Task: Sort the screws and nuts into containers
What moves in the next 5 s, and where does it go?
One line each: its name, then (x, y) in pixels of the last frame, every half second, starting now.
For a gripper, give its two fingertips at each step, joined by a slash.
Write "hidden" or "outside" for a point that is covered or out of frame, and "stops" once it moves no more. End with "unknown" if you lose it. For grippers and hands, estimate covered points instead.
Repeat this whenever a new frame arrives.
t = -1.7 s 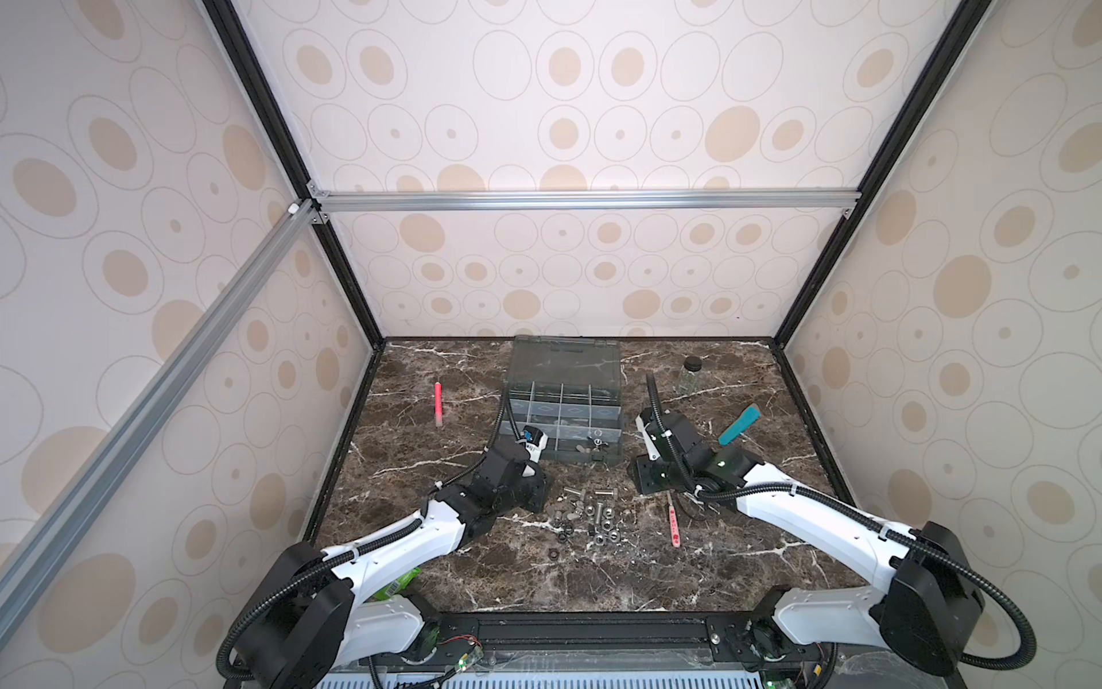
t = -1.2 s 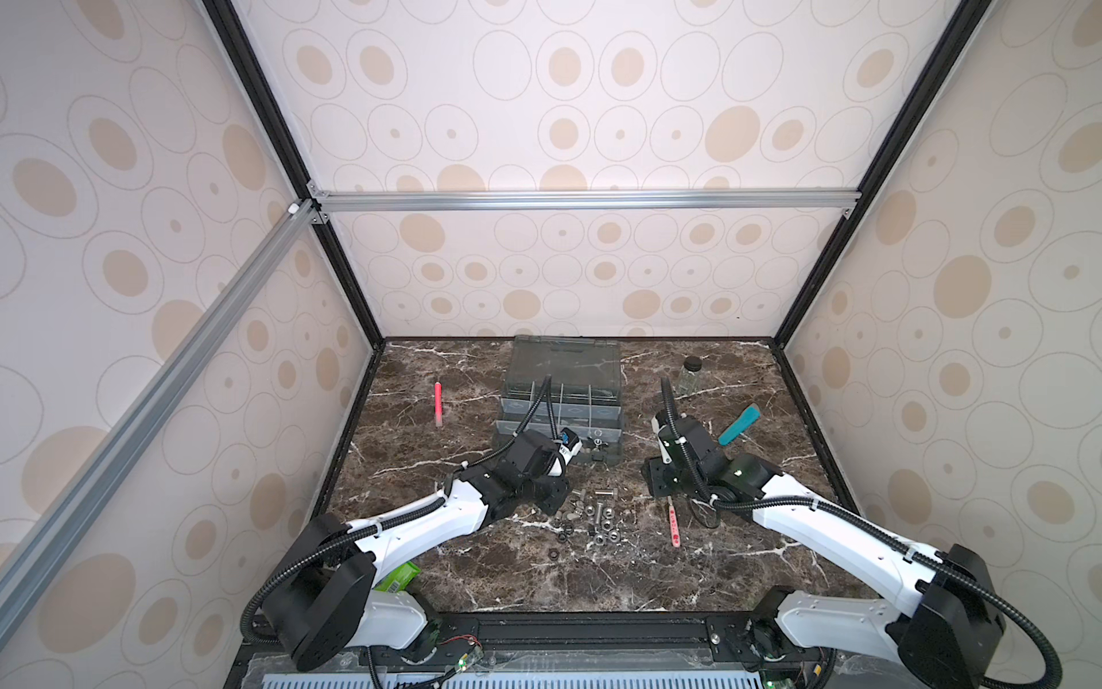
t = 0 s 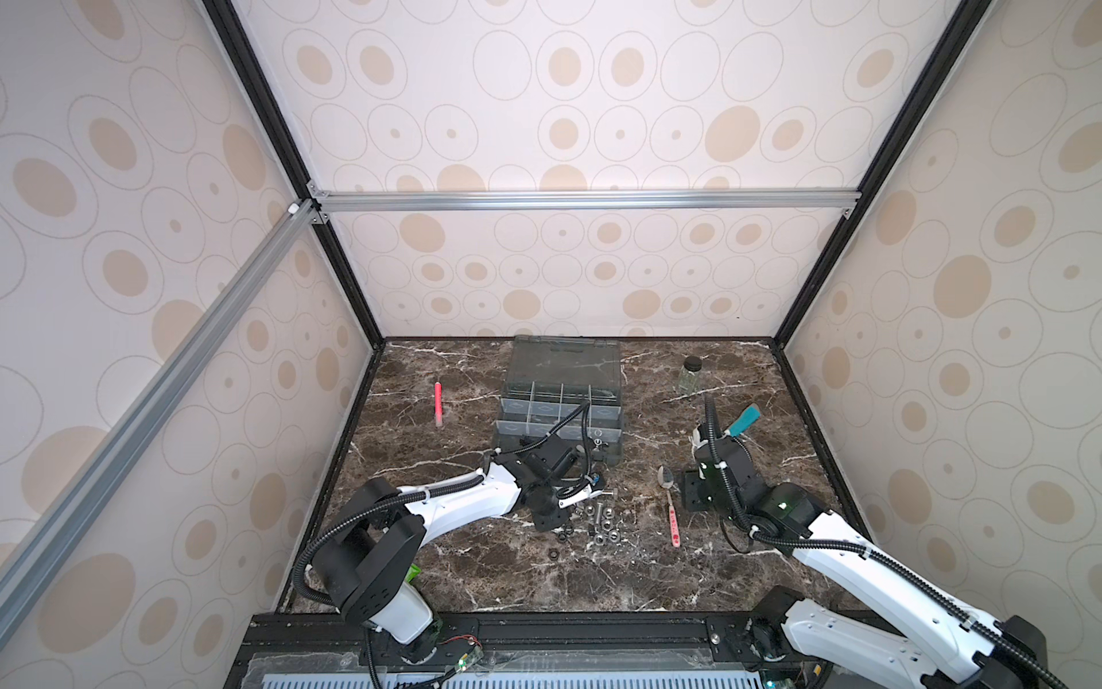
silver hex nut: (565, 524) hidden hidden hidden hidden hidden hidden hidden (591, 446) stops
left gripper: (568, 518)/(553, 531) (570, 522)/(557, 531) (569, 523)/(560, 529) (567, 520)/(560, 525) (565, 502)/(558, 507) (571, 478)/(564, 483) (585, 453)/(579, 458) (582, 446)/(568, 461) (565, 444)/(553, 464) (545, 455)/(536, 479) (529, 469)/(522, 497)
right gripper: (685, 508)/(680, 484) (690, 513)/(685, 489) (693, 515)/(688, 490) (694, 517)/(691, 493) (696, 519)/(691, 494) (700, 525)/(695, 499) (706, 532)/(703, 506) (703, 532)/(699, 506) (694, 531)/(690, 506) (663, 523)/(658, 499) (616, 512)/(610, 491)

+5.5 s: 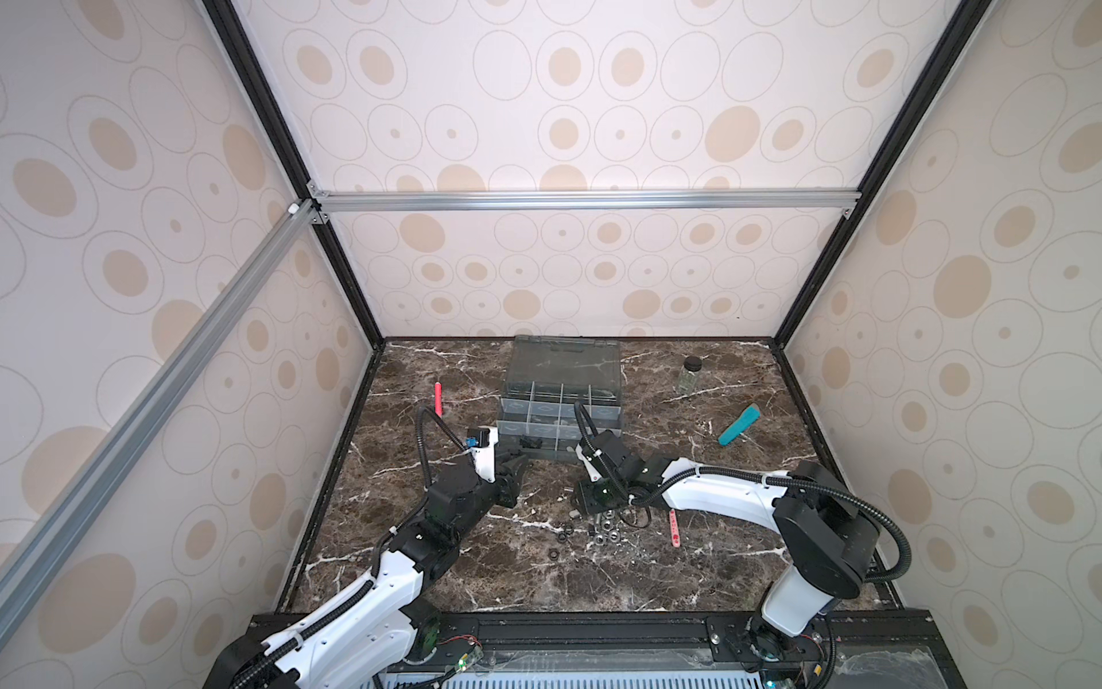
right gripper: (582, 515)/(575, 496) (576, 516)/(569, 499) (573, 518)/(564, 501) (570, 521)/(560, 504) (572, 526)/(562, 511) (573, 527)/(564, 516) (573, 527)/(565, 519) (572, 527)/(567, 522) (572, 527)/(567, 522) (582, 478)/(577, 472) (589, 445)/(584, 440)

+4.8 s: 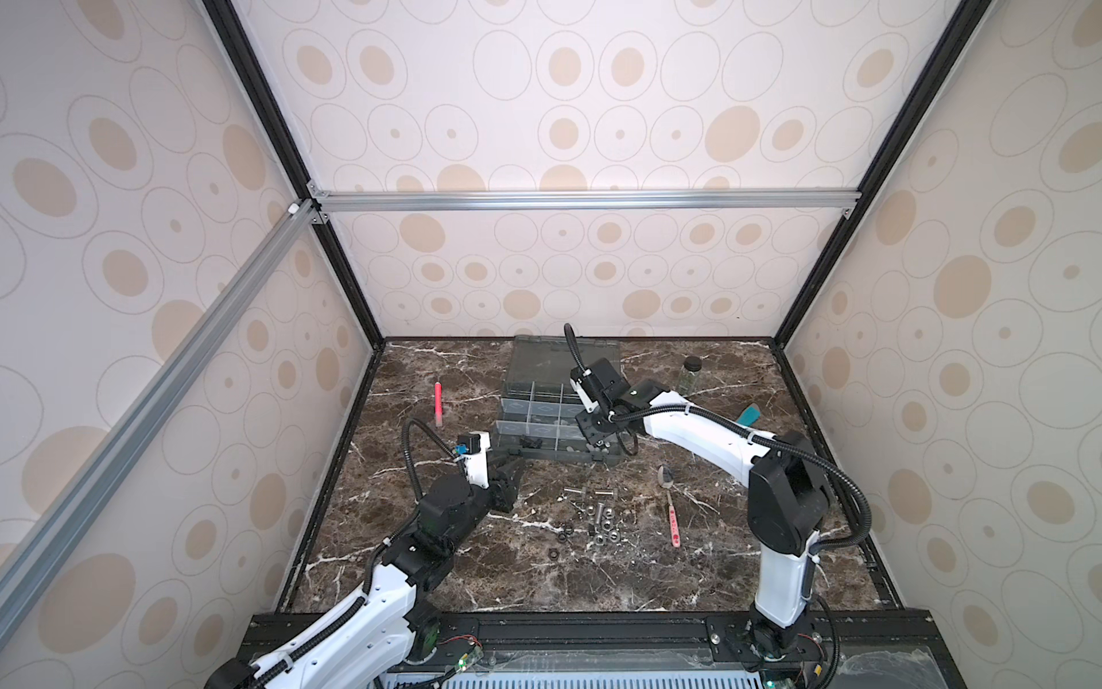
left gripper: (518, 486)/(511, 512) (517, 487)/(510, 513) (517, 487)/(510, 513) (517, 487)/(510, 514) (523, 489)/(514, 515) (542, 480)/(538, 504) (565, 480)/(561, 503) (581, 487)/(576, 508) (587, 489)/(583, 503) (586, 494)/(584, 501) (578, 490)/(577, 497)
right gripper: (591, 443)/(585, 438) (588, 448)/(583, 443) (593, 452)/(585, 444) (603, 458)/(593, 445) (619, 471)/(609, 454) (636, 488)/(628, 467) (647, 499)/(640, 475) (651, 503)/(644, 479) stops

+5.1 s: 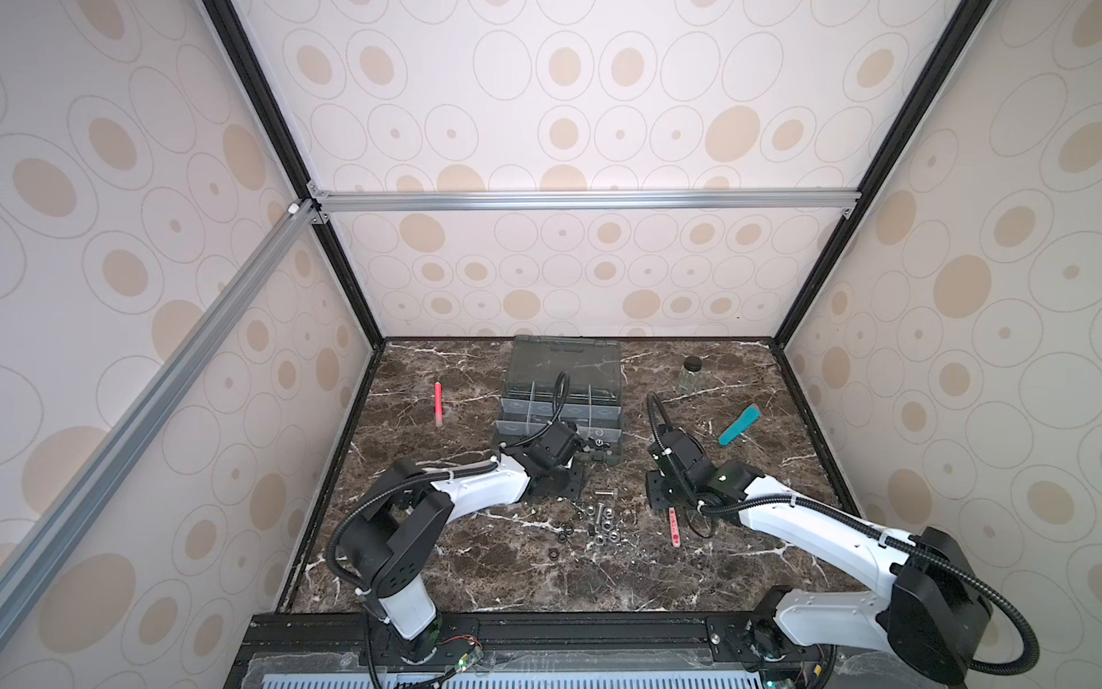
left gripper: (577, 489)/(575, 496) (522, 410)/(520, 417) (522, 410)/(520, 417) (523, 405)/(520, 419) (520, 405)/(517, 420) (516, 415)/(512, 433) (513, 433)/(510, 452) stops
right gripper: (653, 506)/(646, 482) (654, 506)/(647, 482) (661, 506)/(654, 481) (666, 510)/(659, 484) (665, 512)/(658, 486) (645, 509)/(638, 486) (619, 498)/(612, 477) (599, 498)/(594, 479) (592, 500)/(588, 483) (592, 501)/(589, 489) (592, 501)/(590, 492)

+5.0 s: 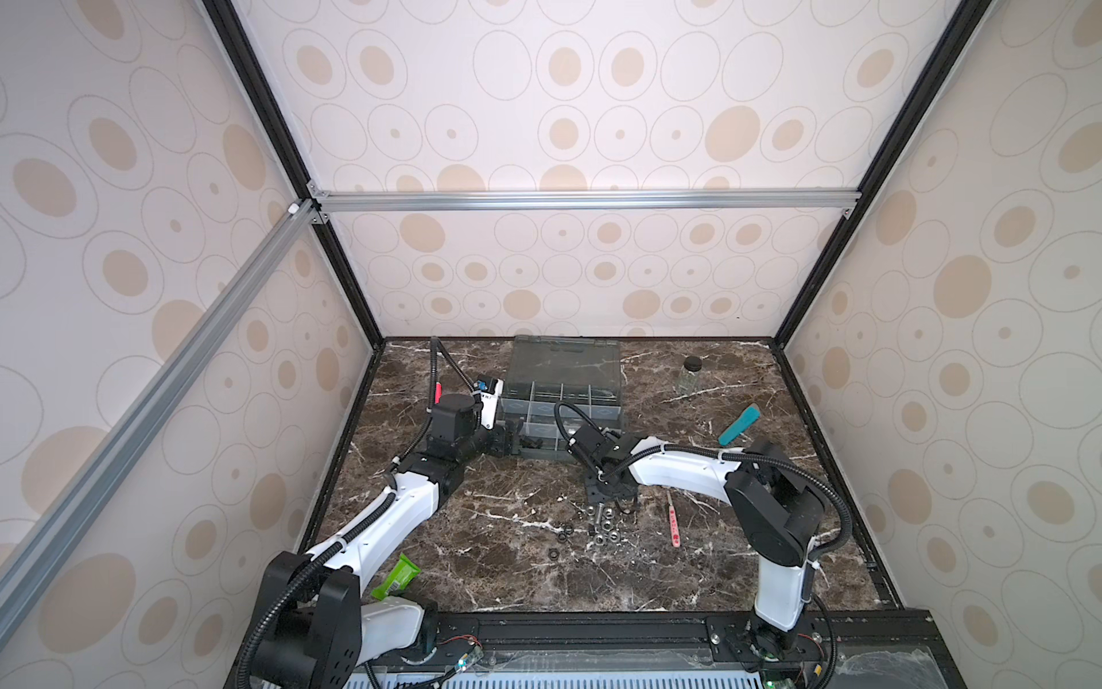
left gripper: (513, 436)/(510, 455) (508, 436)/(504, 456) (494, 453)/(492, 474) (489, 462)/(489, 482) (489, 463)/(489, 484) (491, 463)/(491, 484) (494, 465)/(493, 485) (517, 473)/(513, 494) (553, 487)/(546, 508) (588, 501)/(578, 522) (605, 511)/(593, 530)
right gripper: (592, 501)/(591, 493) (572, 472)/(568, 465) (525, 425)/(522, 419) (515, 419)/(511, 412) (515, 420)/(508, 407) (517, 420)/(510, 407) (542, 420)/(535, 404) (576, 437)/(569, 419) (614, 465)/(608, 445) (653, 493)/(647, 472) (668, 505)/(663, 483)

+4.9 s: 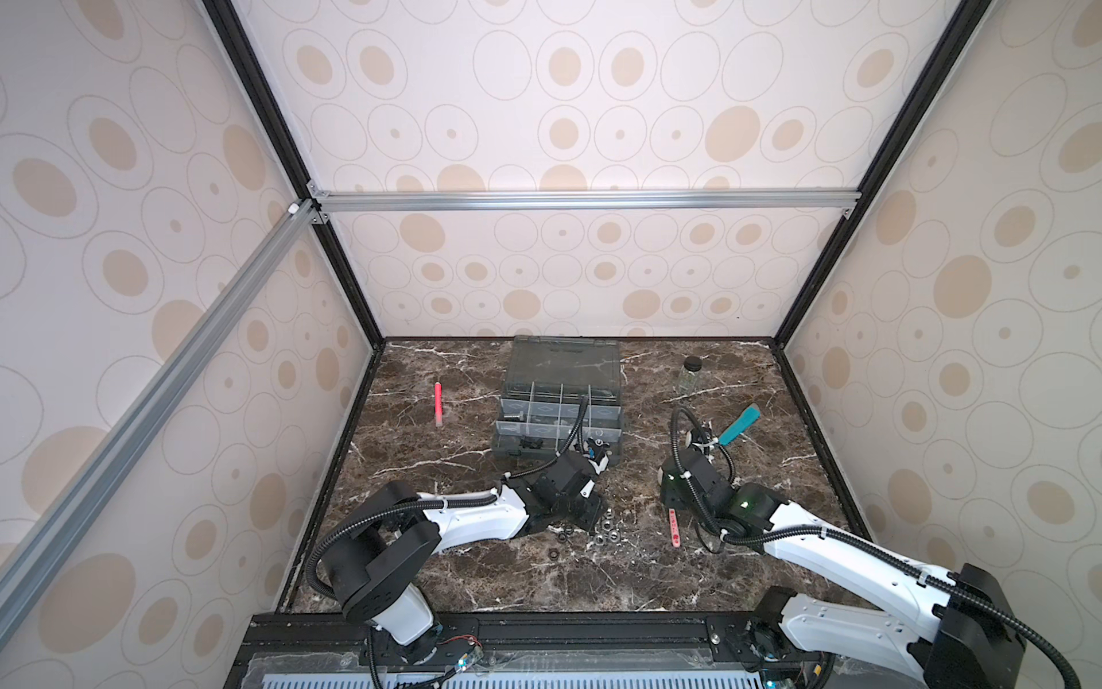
left gripper: (604, 510)/(592, 529) (608, 513)/(596, 534) (608, 512)/(596, 532) (603, 513)/(594, 525) (603, 512)/(596, 524) (605, 510)/(598, 520) (608, 508)/(601, 517) (589, 477)/(584, 486) (510, 419)/(506, 425) (522, 410)/(520, 419) (522, 405)/(519, 420)

